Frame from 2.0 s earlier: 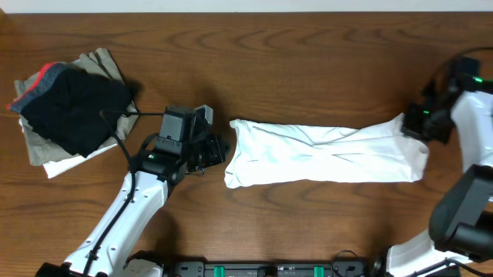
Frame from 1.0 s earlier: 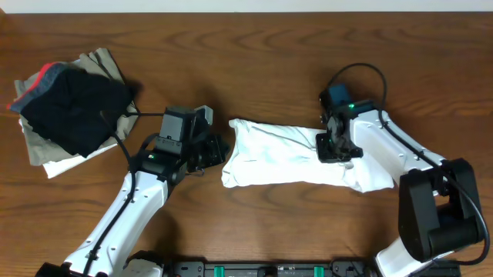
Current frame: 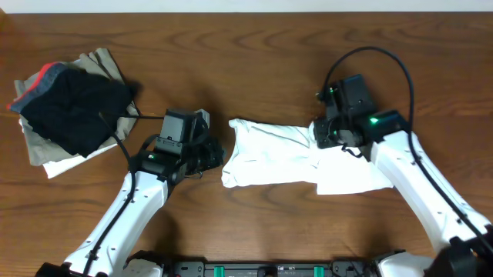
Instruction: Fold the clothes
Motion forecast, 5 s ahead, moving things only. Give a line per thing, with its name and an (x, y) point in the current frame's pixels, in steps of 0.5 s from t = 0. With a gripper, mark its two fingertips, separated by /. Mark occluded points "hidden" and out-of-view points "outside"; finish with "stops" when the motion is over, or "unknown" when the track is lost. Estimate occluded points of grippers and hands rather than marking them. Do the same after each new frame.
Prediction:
robot's right gripper: (316, 130)/(331, 128) (322, 137)/(336, 136) (302, 131)/(316, 129) (318, 135)/(335, 133) (316, 162)/(332, 159) (324, 168)/(324, 168) (325, 166)/(329, 166) (326, 160)/(331, 159) (328, 158)/(328, 158) (338, 109)/(338, 109) (336, 125)/(336, 125)

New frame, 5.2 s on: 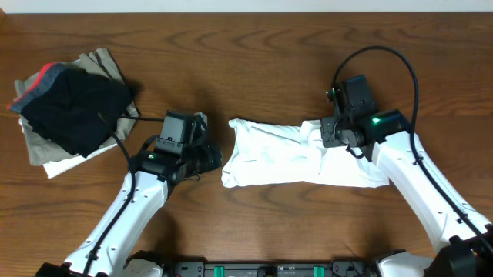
white garment: (307, 153) (307, 153) (304, 153) (303, 153) (303, 153) (303, 153) (303, 153) (300, 155) (297, 156) stops
robot's right gripper: (333, 130)/(333, 130) (330, 124)/(330, 124) (332, 108)/(332, 108) (327, 139)/(327, 139) (305, 147)/(305, 147) (300, 162)/(301, 162) (308, 152)/(308, 152) (346, 130)/(346, 130) (314, 158)/(314, 158) stops

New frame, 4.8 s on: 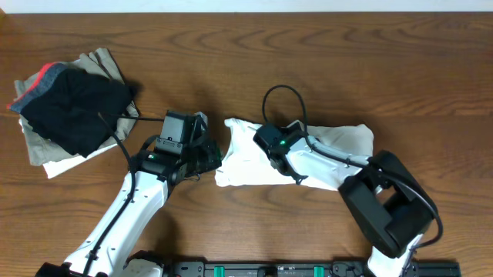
white garment: (297, 156) (297, 161) (297, 161) (297, 161) (297, 161) (297, 161) (297, 161) (297, 161) (297, 161) (295, 161) (283, 160)
robot's left gripper: (219, 154)/(221, 154) (230, 142)/(232, 141) (244, 152)/(246, 151) (241, 149)/(243, 148) (230, 151)/(233, 151) (236, 152)/(238, 152) (228, 146)/(230, 145) (223, 151)/(237, 144) (221, 151)/(240, 142) (238, 152)/(258, 150) (241, 155)/(243, 155)
robot's right gripper: (318, 159)/(318, 159) (313, 143)/(319, 141) (316, 146)/(323, 144) (315, 147)/(325, 144) (314, 148)/(325, 144) (313, 149)/(325, 145) (313, 149)/(326, 145) (312, 151)/(325, 147) stops

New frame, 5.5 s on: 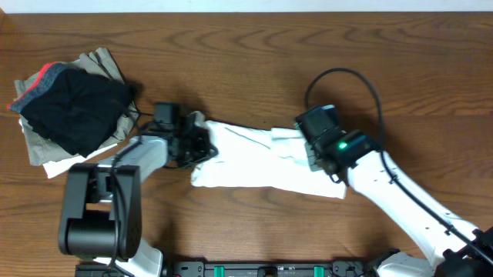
white garment: (272, 158) (258, 153) (255, 154) (265, 154) (269, 157) (267, 162) (269, 165) (272, 166) stops
robot's left gripper: (215, 152)/(215, 152) (204, 141)/(205, 141) (207, 141)/(208, 141) (238, 140)/(239, 140) (256, 134)/(256, 134) (262, 142)/(263, 142) (269, 146)/(271, 146) (291, 154)/(293, 155) (295, 172)/(311, 179) (272, 156)/(290, 162) (225, 148)/(247, 149)
robot's right gripper: (324, 149)/(337, 146) (324, 151)/(336, 150) (315, 156)/(326, 155) (313, 157)/(324, 156) (300, 162)/(311, 160) (293, 165)/(304, 163) (302, 148)/(316, 146) (313, 145)/(327, 144) (319, 132)/(334, 132) (306, 139)/(322, 139) (283, 176)/(301, 173)

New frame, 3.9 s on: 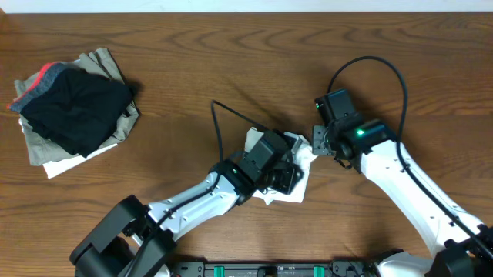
robot's left gripper: (294, 170)/(306, 176) (286, 163)/(302, 170) (225, 147)/(248, 148) (224, 156)/(246, 156) (223, 156)/(247, 156) (223, 156)/(248, 156) (231, 152)/(253, 153) (246, 151)/(252, 151) (256, 163)/(262, 163) (257, 175)/(262, 175) (248, 178)/(252, 177)
robot's right gripper: (320, 136)/(334, 137) (310, 134)/(326, 134) (287, 167)/(305, 166) (265, 200)/(283, 192) (277, 191)/(277, 191) (299, 181)/(305, 178) (300, 183)/(307, 180) (295, 154)/(299, 152) (288, 140)/(289, 140) (279, 156)/(281, 156) (277, 157)/(280, 158)

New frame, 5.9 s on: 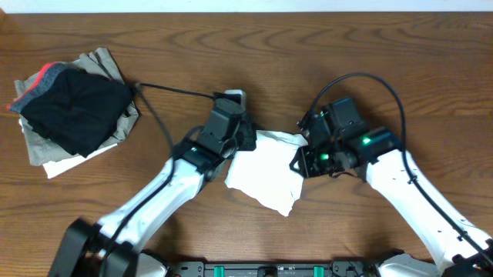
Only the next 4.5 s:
white garment: (267, 169) (269, 171) (266, 176) (271, 180) (276, 183) (281, 185) (280, 185) (278, 185) (272, 180) (277, 174)
robot's left gripper: (246, 125)/(257, 125) (254, 140)/(264, 141) (246, 156)/(254, 156) (243, 177)/(248, 176) (252, 189)/(253, 189) (247, 179)/(262, 179) (231, 165)/(262, 172) (245, 176)/(272, 185) (252, 176)/(273, 183) (246, 177)/(272, 186)
robot's right gripper: (289, 169)/(296, 168) (280, 200)/(287, 198) (283, 196)/(293, 196) (297, 168)/(309, 169) (301, 146)/(315, 144) (309, 137)/(326, 133) (307, 185)/(319, 182) (295, 195)/(308, 192) (284, 179)/(300, 176) (293, 171)/(310, 168)

